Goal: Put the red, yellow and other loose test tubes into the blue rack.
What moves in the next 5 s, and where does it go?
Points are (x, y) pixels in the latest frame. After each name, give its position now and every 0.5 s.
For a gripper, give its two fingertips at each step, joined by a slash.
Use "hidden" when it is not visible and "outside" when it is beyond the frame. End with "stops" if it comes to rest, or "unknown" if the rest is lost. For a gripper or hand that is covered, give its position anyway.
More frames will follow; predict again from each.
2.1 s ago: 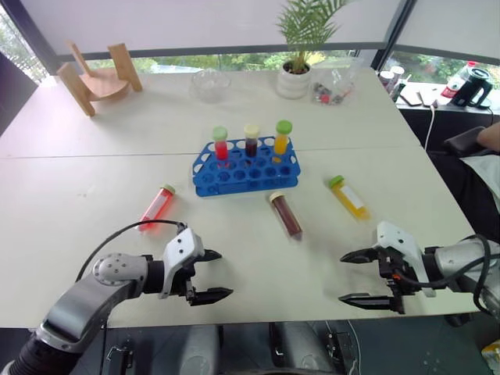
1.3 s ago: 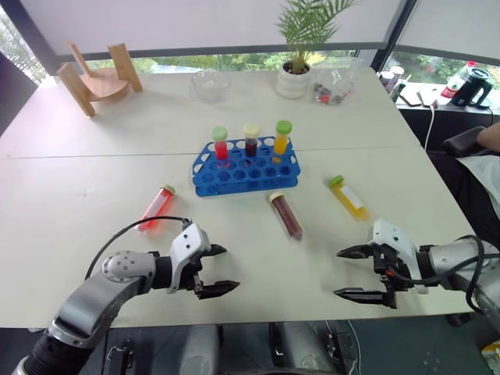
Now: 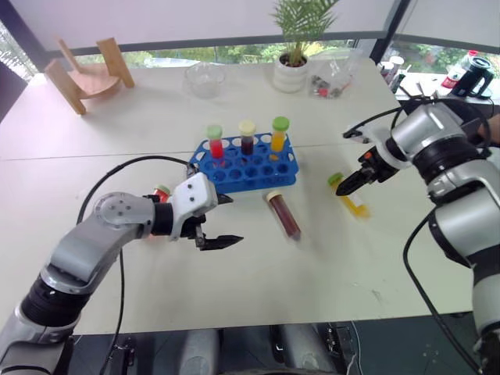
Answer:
yellow test tube with green cap: (348, 196) (354, 190) (309, 154) (286, 141) (283, 150) (279, 158) (275, 161) (276, 160) (276, 159) (283, 160) hidden
brown test tube with cream cap: (284, 216) (282, 214) (279, 213) (279, 213) (280, 213) (280, 213) (277, 213) (280, 213) (288, 216) (291, 219) (245, 177)
left gripper: (234, 200)/(244, 237) (228, 203)/(241, 239) (199, 191)/(213, 222) (185, 184)/(200, 213) (186, 186)/(201, 214) (187, 188)/(202, 216) (190, 189)/(204, 219) (210, 194)/(222, 226) (213, 195)/(228, 226) (204, 190)/(219, 220) (187, 177)/(203, 205)
right gripper: (340, 184)/(335, 194) (347, 184)/(341, 193) (312, 145)/(299, 151) (295, 130)/(274, 137) (293, 137)/(267, 148) (291, 143)/(260, 159) (302, 171)/(284, 193) (277, 204)/(272, 214) (282, 205)/(275, 214) (285, 210)/(277, 219) (247, 167)/(234, 176)

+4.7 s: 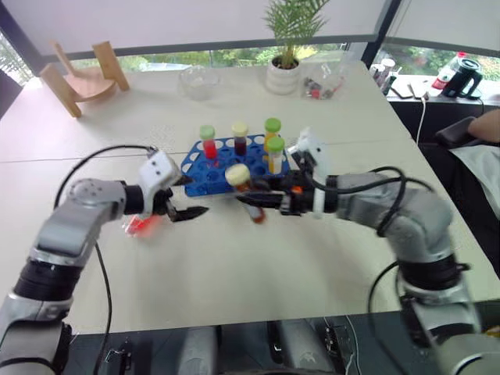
brown test tube with cream cap: (247, 193) (244, 166) (242, 152) (242, 160) (243, 165) (243, 165) (245, 164) (250, 165) stops
red test tube with green cap: (145, 211) (145, 211) (145, 211) (145, 211) (146, 210) (145, 211) (143, 192) (139, 143) (173, 146) (207, 148) (218, 153)
left gripper: (194, 180)/(209, 209) (183, 175)/(198, 203) (177, 173)/(192, 200) (170, 171)/(187, 197) (152, 176)/(167, 195) (148, 202)/(152, 208) (146, 184)/(152, 190) (144, 135)/(150, 142) (174, 137)/(184, 143) (204, 140)/(217, 145) (212, 145)/(227, 152)
right gripper: (245, 184)/(235, 196) (248, 156)/(233, 163) (249, 142)/(232, 146) (246, 144)/(223, 159) (245, 169)/(224, 206) (245, 226)/(248, 280) (254, 222)/(253, 272) (275, 205)/(266, 247) (283, 190)/(271, 228) (292, 174)/(277, 209) (295, 168)/(278, 201)

